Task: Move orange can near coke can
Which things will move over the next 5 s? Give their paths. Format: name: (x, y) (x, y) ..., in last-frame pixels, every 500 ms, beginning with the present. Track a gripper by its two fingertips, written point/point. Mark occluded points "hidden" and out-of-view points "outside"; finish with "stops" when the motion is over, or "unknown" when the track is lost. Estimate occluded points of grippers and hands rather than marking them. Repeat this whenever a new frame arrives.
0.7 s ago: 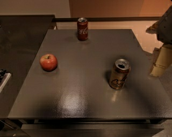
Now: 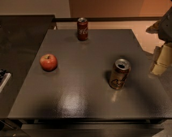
orange LaCroix can: (120, 74) (120, 74) (120, 74) (120, 74) (120, 74) (120, 74) (120, 74) (120, 73) (120, 66) (119, 57) (115, 48)
robot gripper: (150, 76)/(146, 31) (145, 79)/(144, 37) (140, 83)/(141, 42) (134, 86)/(138, 47) (126, 88)/(135, 51) (121, 85)/(129, 55) (117, 81)/(124, 58) (114, 77)/(120, 61) (114, 69)/(120, 56) (113, 59)/(119, 47) (109, 49)/(115, 39)

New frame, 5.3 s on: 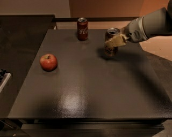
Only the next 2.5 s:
orange LaCroix can: (112, 42) (108, 38) (105, 34) (102, 33) (99, 32) (98, 32)
robot gripper: (106, 43)/(112, 34) (103, 39)/(108, 30) (99, 35)/(105, 27) (97, 34)/(102, 27) (94, 33)/(100, 26) (92, 32)/(98, 26)

